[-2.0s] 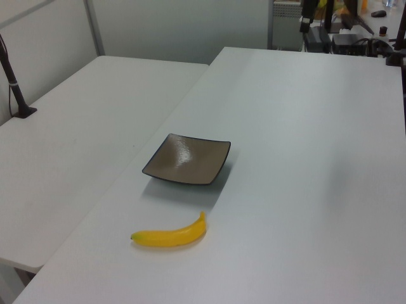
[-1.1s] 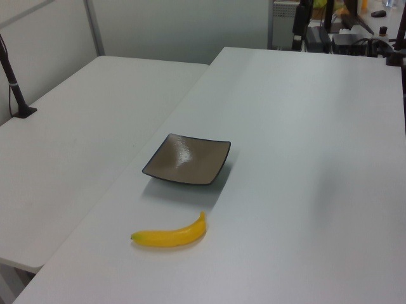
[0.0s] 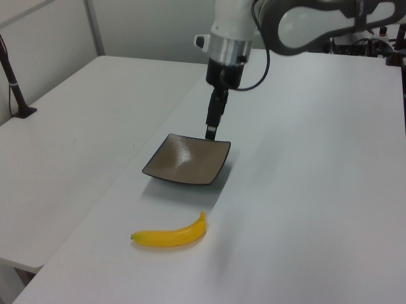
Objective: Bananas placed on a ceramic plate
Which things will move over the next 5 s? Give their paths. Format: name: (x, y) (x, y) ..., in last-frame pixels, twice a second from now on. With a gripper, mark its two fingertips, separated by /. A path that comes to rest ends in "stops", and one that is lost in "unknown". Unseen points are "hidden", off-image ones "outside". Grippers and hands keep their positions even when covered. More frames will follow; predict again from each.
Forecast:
yellow banana: (173, 235) (173, 235) (173, 235) (173, 235) (173, 235) (173, 235) (173, 235) (177, 237) (167, 201) (174, 148) (181, 111)
gripper: (216, 123)/(210, 138) (200, 157)/(191, 174) (193, 194)/(185, 215) (187, 211)/(180, 234) (183, 217)/(177, 241) (181, 221)/(177, 241) (183, 228)/(179, 247) (182, 238)/(180, 248) (171, 209)/(169, 218) (176, 142)/(173, 150) (186, 114)/(185, 120)

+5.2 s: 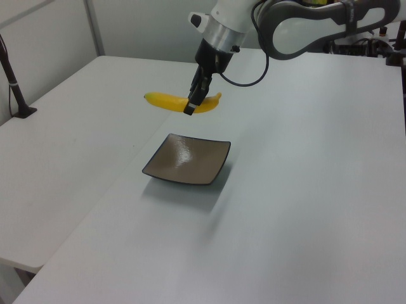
yellow banana: (183, 103) (189, 122) (193, 144) (193, 153) (191, 158) (190, 160) stops
gripper: (189, 107)/(188, 113) (194, 125)/(194, 132) (199, 146)/(198, 153) (198, 155)/(197, 162) (196, 161)/(195, 168) (196, 161)/(195, 169) (197, 155)/(195, 172) (194, 142)/(190, 159) (244, 69)/(240, 85) (310, 27)/(301, 40) (317, 24)/(305, 32)

